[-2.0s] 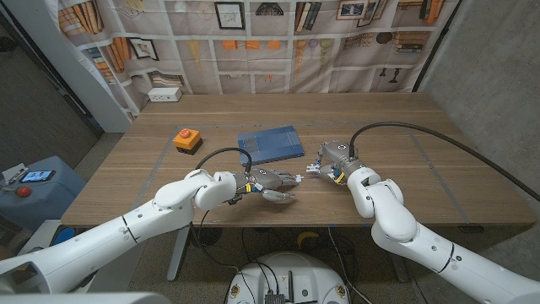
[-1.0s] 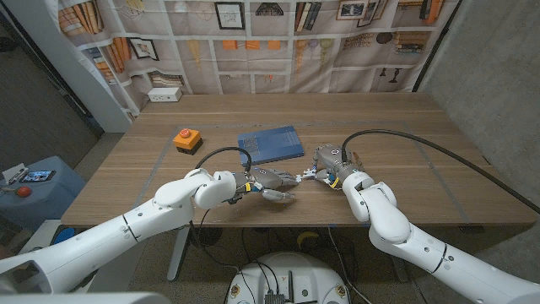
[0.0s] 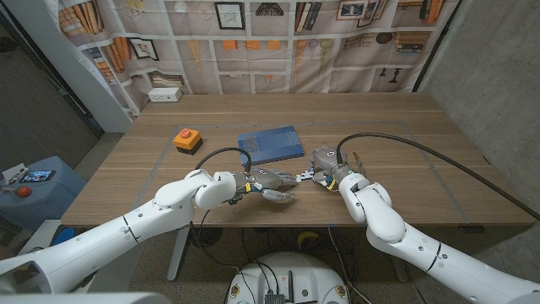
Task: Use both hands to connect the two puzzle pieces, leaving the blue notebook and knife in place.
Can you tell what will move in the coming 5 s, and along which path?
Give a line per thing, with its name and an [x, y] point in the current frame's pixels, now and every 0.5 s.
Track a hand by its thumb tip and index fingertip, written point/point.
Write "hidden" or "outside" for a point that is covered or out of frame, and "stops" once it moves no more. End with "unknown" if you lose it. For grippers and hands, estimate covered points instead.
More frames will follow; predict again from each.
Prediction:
right robot hand: [312, 177]/[311, 170] [310, 177]/[310, 170] [311, 177]/[310, 170] [312, 177]/[311, 170] [313, 177]/[311, 170] [314, 177]/[311, 169] [312, 177]/[309, 169] [311, 177]/[308, 169] [310, 176]/[309, 166] [309, 175]/[311, 162] [307, 172]/[313, 155]

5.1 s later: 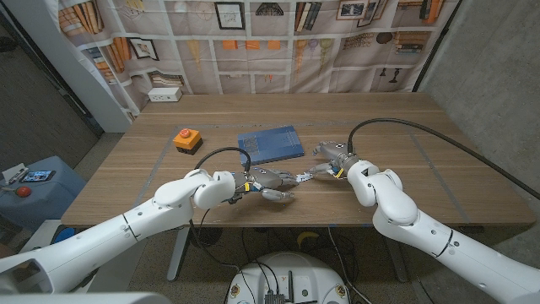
right robot hand: [306, 171]/[314, 154] [304, 166]/[316, 150] [304, 164]/[320, 144] [305, 164]/[323, 142] [305, 166]/[323, 141] [304, 169]/[322, 142] [304, 171]/[322, 144] stops

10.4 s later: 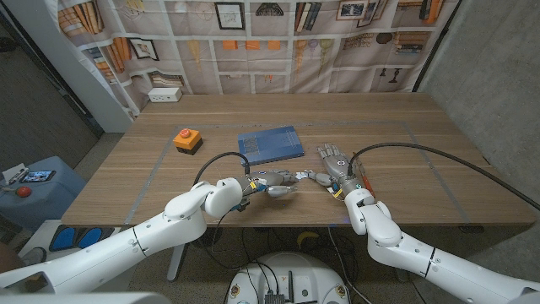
right robot hand: [305, 173]/[318, 148] [304, 173]/[316, 147] [303, 169]/[317, 142] [302, 166]/[318, 140] [301, 163]/[318, 137] [300, 164]/[318, 139] [300, 167]/[318, 142] [300, 169]/[318, 145] stops

